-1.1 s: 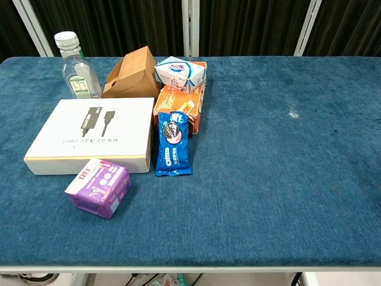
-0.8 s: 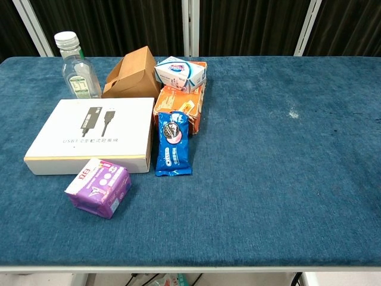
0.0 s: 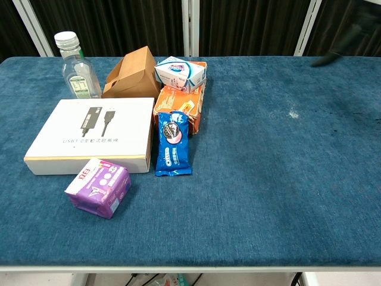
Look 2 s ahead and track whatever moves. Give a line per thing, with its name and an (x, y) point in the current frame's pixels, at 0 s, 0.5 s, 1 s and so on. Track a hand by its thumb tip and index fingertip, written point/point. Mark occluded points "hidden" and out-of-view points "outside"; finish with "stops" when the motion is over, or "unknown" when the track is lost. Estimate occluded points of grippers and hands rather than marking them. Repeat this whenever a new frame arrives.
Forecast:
five-fingered robot hand: (314, 64)/(333, 1) (198, 71)/(192, 11) (177, 84)/(177, 30) (174, 89)/(175, 41) (176, 80)/(174, 43)

